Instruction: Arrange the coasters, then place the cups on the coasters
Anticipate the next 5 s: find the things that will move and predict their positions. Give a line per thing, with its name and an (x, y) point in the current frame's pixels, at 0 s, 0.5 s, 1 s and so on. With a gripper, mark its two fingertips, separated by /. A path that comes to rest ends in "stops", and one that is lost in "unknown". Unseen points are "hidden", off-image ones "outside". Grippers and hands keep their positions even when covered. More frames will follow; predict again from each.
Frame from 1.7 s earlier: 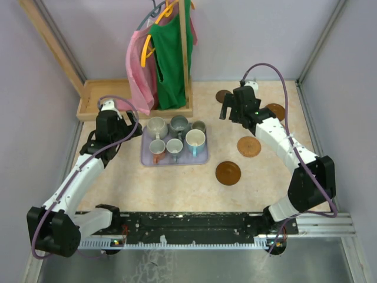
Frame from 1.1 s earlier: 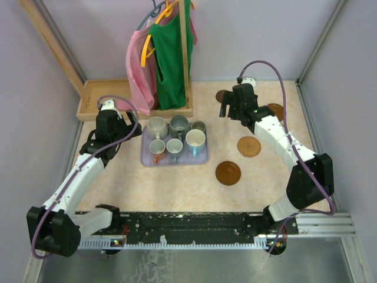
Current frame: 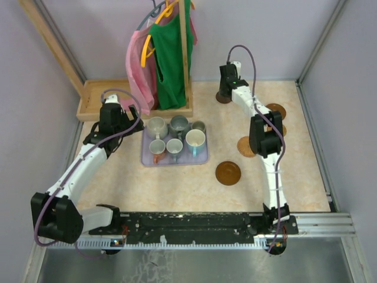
small dark wooden coaster: (224, 97) (224, 97) (224, 97) (224, 97) (224, 104) (224, 116) (224, 120) stops
robot's right gripper: (224, 94)/(231, 94) (222, 100)/(228, 100) (221, 98)/(227, 99) (220, 99)/(226, 99) (220, 106)/(225, 106) (219, 118)/(224, 118) (220, 121)/(225, 121) (231, 96)/(237, 97) (237, 99)/(243, 100) (242, 99)/(247, 100) (241, 102)/(246, 103)

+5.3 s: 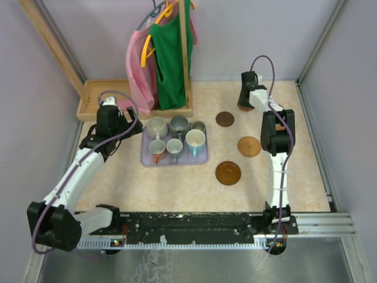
small orange coaster: (246, 104) (249, 116) (250, 121) stops
robot's right gripper: (242, 107)/(248, 108) (246, 119)/(251, 120) (246, 123)/(252, 125) (246, 118)/(251, 119) (246, 115)/(252, 116) (247, 115)/(253, 116) (262, 113)/(267, 115) (271, 111)/(276, 113) (272, 112)/(276, 114) (271, 112)/(276, 115) (273, 118)/(278, 120)

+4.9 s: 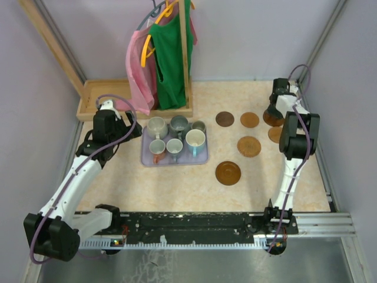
robot's right gripper: (272, 116)/(277, 119) (274, 121)/(279, 124) (276, 119)/(281, 122) (276, 117)/(281, 119) (277, 108)/(283, 111) (273, 126)/(279, 129) (275, 139)/(281, 143) (275, 142)/(281, 146) (275, 143)/(281, 147) (277, 146)/(282, 150) (283, 147)/(289, 150)

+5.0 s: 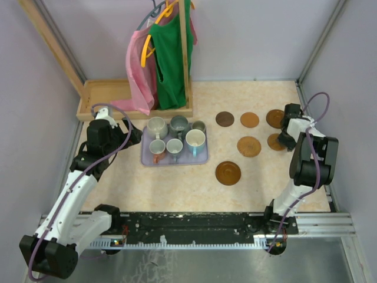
robot's right gripper: (283, 147)/(289, 150) (282, 143)/(287, 147) (278, 141)/(283, 145) (279, 142)/(284, 146) (280, 143)/(286, 147) (273, 132)/(280, 136) (247, 132)/(254, 135) (245, 144)/(252, 146) (245, 145)/(251, 147) (248, 143)/(254, 146) (249, 143)/(255, 146)

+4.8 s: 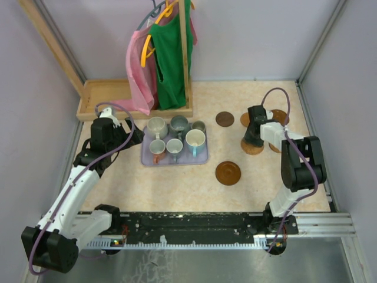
robot's right gripper: (249, 143)/(255, 145) (250, 144)/(257, 146) (253, 145)/(260, 147) (266, 141)/(272, 144) (275, 144)/(281, 148) (280, 145)/(286, 149) (284, 145)/(289, 150) (287, 146)/(293, 151) (289, 147)/(295, 152) (291, 147)/(297, 152) (292, 144)/(297, 149)

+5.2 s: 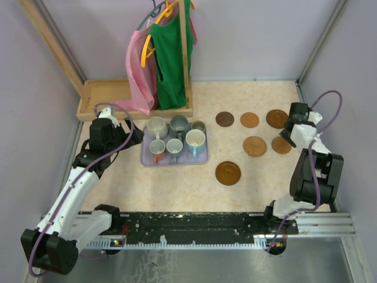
large brown wooden coaster: (228, 173) (228, 173) (228, 173) (228, 173) (228, 173) (228, 173) (227, 172) (222, 164) (223, 152) (225, 148) (226, 147)
robot's left gripper: (125, 139)/(143, 133) (126, 139)/(144, 133) (127, 133)/(146, 128) (130, 133)/(149, 128) stops
robot's right gripper: (287, 139)/(292, 143) (254, 134)/(261, 137) (237, 147)/(244, 148) (224, 155)/(231, 155) (223, 169)/(229, 169) (226, 175)/(231, 175) (224, 170)/(228, 170) (220, 160)/(224, 160) (222, 148)/(226, 148) (224, 145)/(228, 145) (225, 144)/(229, 145)

